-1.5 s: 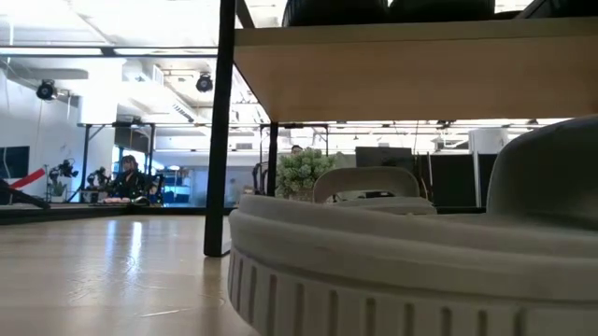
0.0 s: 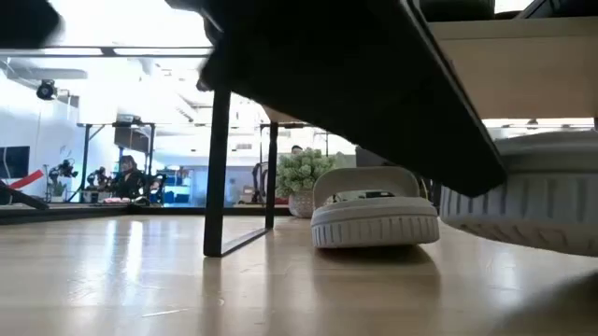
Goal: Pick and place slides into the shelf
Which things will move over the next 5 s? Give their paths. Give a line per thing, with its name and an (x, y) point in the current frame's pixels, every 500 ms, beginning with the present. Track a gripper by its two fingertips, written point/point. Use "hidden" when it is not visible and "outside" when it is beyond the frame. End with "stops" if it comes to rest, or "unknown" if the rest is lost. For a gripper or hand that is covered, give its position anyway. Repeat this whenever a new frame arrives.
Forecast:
grey slide sandal: (537, 189) (537, 214) (536, 239) (536, 239) (537, 235) (533, 223) (531, 222) (544, 213) (542, 215) (537, 215) (519, 217)
left gripper: (488, 189)/(503, 174) (438, 137)/(466, 109) (388, 86)/(430, 45) (369, 163)/(392, 137) (369, 190)/(386, 170) (397, 193)/(413, 176) (444, 205)/(460, 192) (540, 204)/(555, 192) (527, 110)/(557, 85) (367, 110)/(414, 63) (384, 195)/(404, 175)

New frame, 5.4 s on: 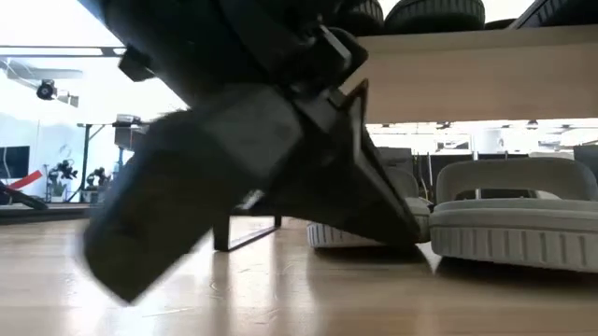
grey slide sandal: (519, 217) (525, 217) (525, 215) (522, 217) (515, 220) (511, 216) (508, 212) stops
wooden shelf with black metal legs: (411, 96) (413, 98) (413, 98) (413, 98) (413, 98) (413, 98) (412, 93) (410, 77) (413, 88) stops
left gripper: (407, 245)/(419, 231) (495, 225)/(508, 214) (363, 89)/(387, 65) outside outside (75, 13)/(86, 2) (81, 28)/(95, 7) (91, 30)/(106, 7) (106, 30)/(122, 7) (111, 36)/(127, 12) (123, 47)/(139, 25)

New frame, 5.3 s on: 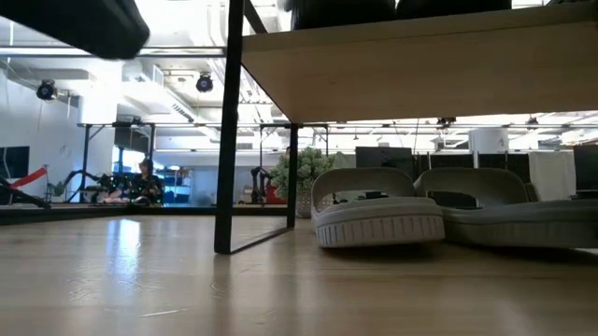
left gripper: (131, 55)/(148, 34) outside outside outside outside outside outside (218, 26)/(218, 21) (209, 50)/(209, 46) (200, 71)/(200, 66) (194, 78)/(194, 73)
right gripper: outside outside outside outside outside outside outside (453, 61)/(453, 56) (453, 80)/(453, 76) (455, 98)/(455, 94) (459, 107)/(459, 102)

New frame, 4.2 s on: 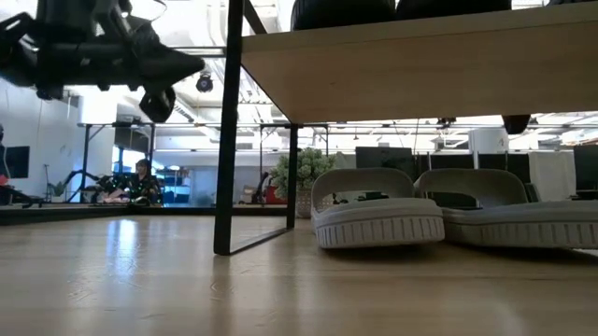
left gripper: (204, 66)/(204, 62) (198, 73)/(198, 69) (192, 81)/(192, 76) (186, 88)/(186, 83) (187, 92)/(187, 87) (188, 94)/(188, 89) (190, 96)/(190, 92) (191, 97)/(191, 93) (192, 101)/(192, 96) (192, 105)/(192, 101) (193, 112)/(193, 108)
right gripper: (453, 93)/(453, 89) (457, 102)/(457, 97) (460, 110)/(460, 105) (463, 119)/(463, 114) (457, 127)/(457, 123) (453, 116)/(453, 112) (456, 108)/(456, 103) (458, 106)/(458, 101) (464, 114)/(464, 110) (461, 117)/(461, 112) (455, 114)/(455, 109)

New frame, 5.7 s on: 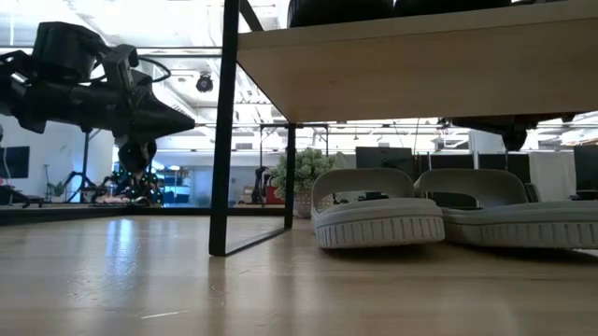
left gripper: (194, 126)/(194, 121) (197, 105)/(197, 101) (198, 109)/(198, 104) (199, 111)/(199, 106) (199, 111)/(199, 106) (199, 115)/(199, 110) (199, 133)/(199, 128) (195, 167)/(196, 162) (188, 200)/(189, 196) (184, 215)/(186, 211) (183, 218)/(185, 214)

